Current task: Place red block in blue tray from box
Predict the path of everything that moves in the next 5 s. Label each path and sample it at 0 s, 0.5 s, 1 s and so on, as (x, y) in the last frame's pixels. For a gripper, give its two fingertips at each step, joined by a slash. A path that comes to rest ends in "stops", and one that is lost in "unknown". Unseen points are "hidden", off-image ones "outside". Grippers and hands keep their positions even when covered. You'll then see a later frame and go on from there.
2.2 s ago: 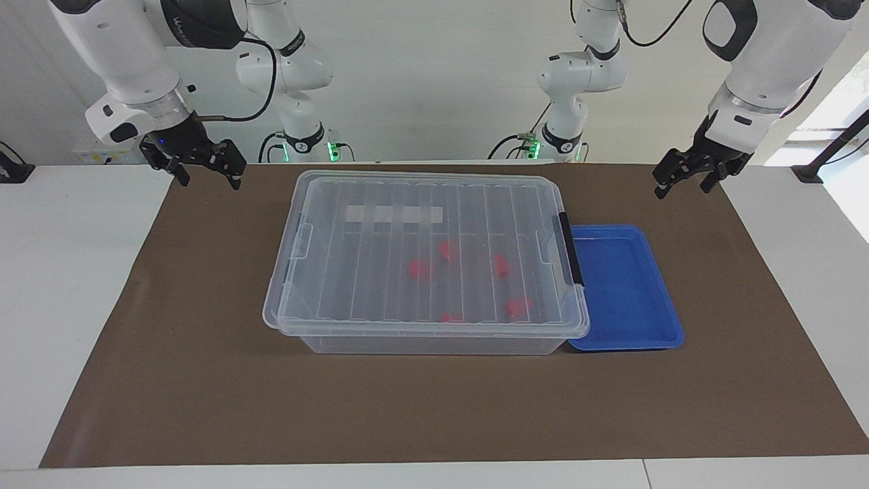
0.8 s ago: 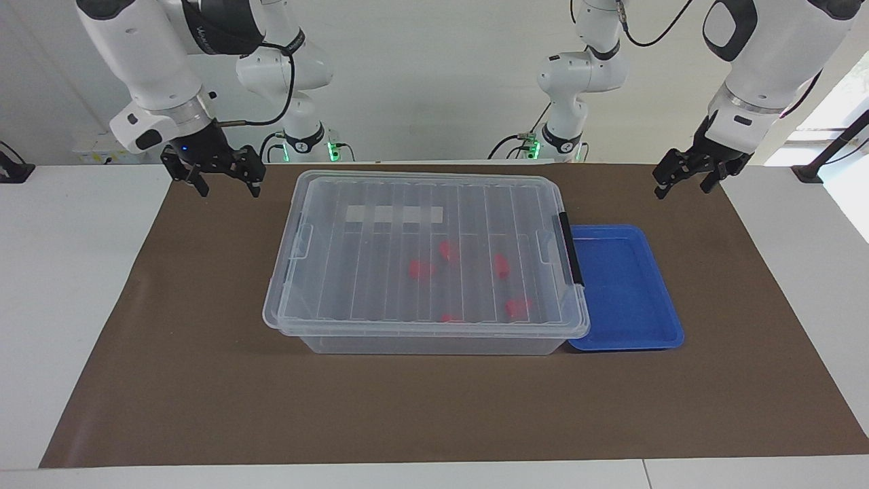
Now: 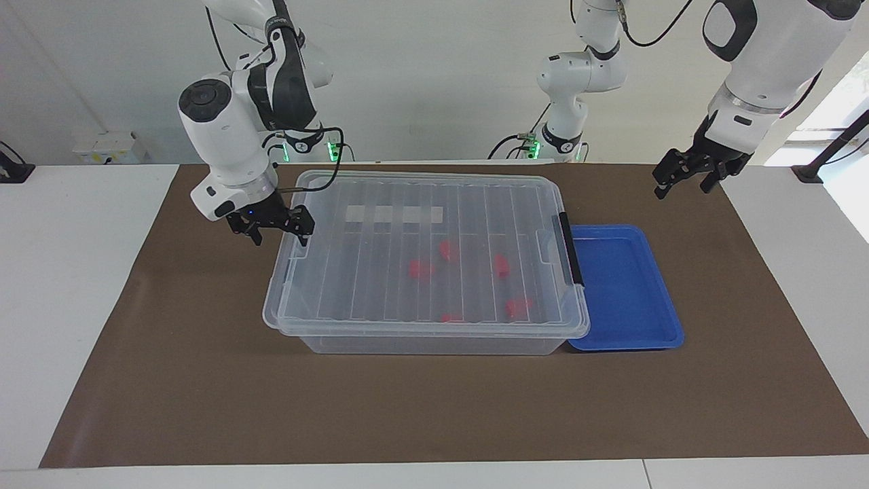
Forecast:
clear plastic box lid: (426, 251) (426, 251) (410, 251) (387, 251) (353, 250) (334, 249) (324, 249) (316, 249) stops
robot's left gripper: (665, 194)/(707, 187) (665, 194)/(707, 187) (664, 194)/(707, 188) (664, 196)/(706, 189) (663, 195)/(706, 189) (661, 195)/(703, 189) (623, 207)/(668, 204) (550, 224)/(591, 220) (500, 242)/(538, 237) (494, 255)/(529, 250) (487, 262)/(520, 257)
robot's right gripper: (260, 242)/(303, 243) (259, 241)/(300, 242) (238, 242)/(280, 242) (207, 243)/(250, 242) (185, 241)/(228, 241) (165, 239)/(208, 238) (154, 238)/(198, 236) (148, 237)/(192, 235) (146, 236)/(190, 234) (141, 235)/(187, 232) (151, 218)/(201, 212)

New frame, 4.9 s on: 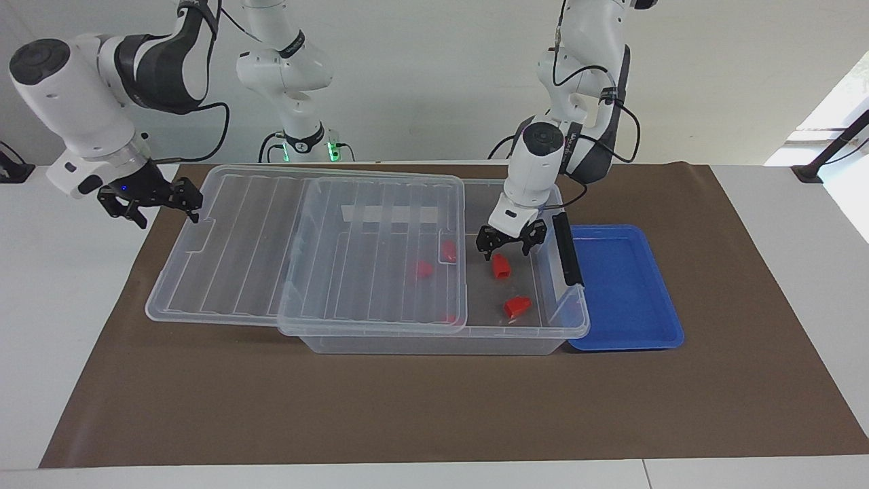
red block: (501, 266) (501, 266) (500, 262) (535, 229) (585, 216) (612, 244) (625, 277) (621, 287) stops
robot's left gripper: (489, 261)/(523, 255) (487, 268)/(511, 263) (492, 264)/(503, 261) (525, 228)/(538, 225) (585, 213)/(599, 210) (627, 239)/(640, 238) (618, 275)/(631, 274) (615, 284)/(628, 284) (609, 283)/(631, 283) (626, 254)/(666, 253) (651, 222)/(696, 220)
robot's right gripper: (146, 222)/(195, 217) (172, 205)/(222, 199) (181, 184)/(230, 179) (184, 184)/(233, 178) (184, 184)/(233, 178) (184, 184)/(233, 178) (188, 183)/(238, 177) (182, 188)/(232, 183) stops

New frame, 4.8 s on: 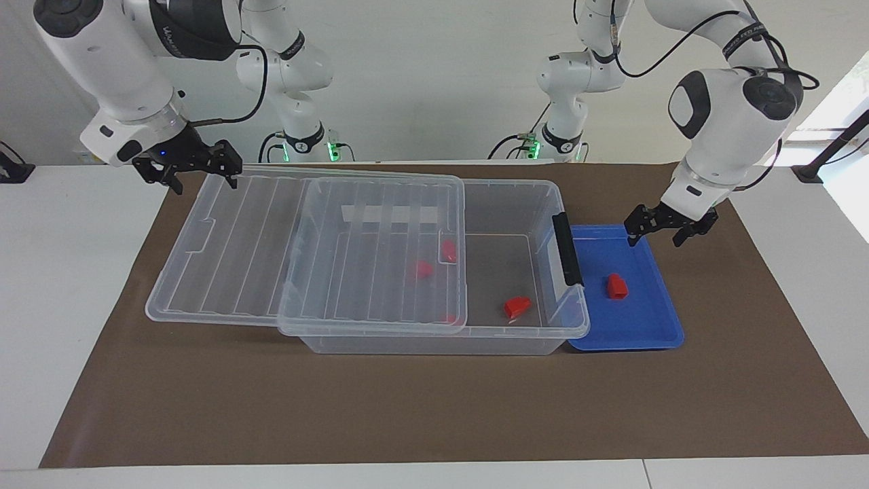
clear plastic box lid: (314, 249) (314, 249) (314, 249) (315, 249) (324, 250) (341, 250) (357, 250) (379, 250) (389, 251) (401, 251) (408, 251)
robot's left gripper: (644, 233)/(687, 232) (650, 212)/(697, 209) (653, 205)/(699, 201) stops
robot's right gripper: (182, 189)/(232, 184) (160, 208)/(202, 204) (157, 220)/(160, 220) (167, 234)/(168, 234) (180, 238)/(181, 238) (200, 241)/(201, 241) (217, 244)/(217, 244) (240, 245)/(240, 245) (249, 247)/(249, 247) (258, 247)/(259, 247) (267, 247)/(267, 247)

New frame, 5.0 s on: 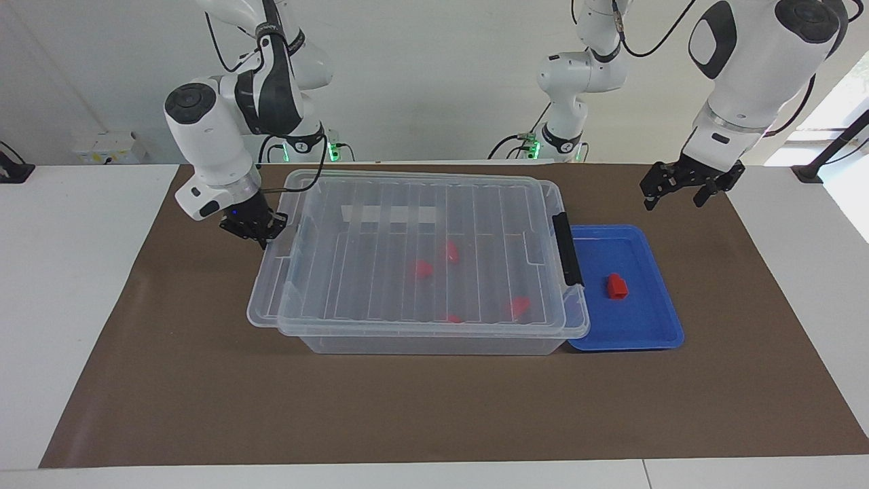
robot's right gripper: (267, 247)/(267, 247) (268, 246)/(269, 246) (270, 246)/(270, 246) (279, 245)/(279, 245) (274, 239)/(275, 239) (250, 201)/(251, 201) (215, 179)/(248, 181) (200, 184)/(246, 187) (196, 191)/(243, 195) stops

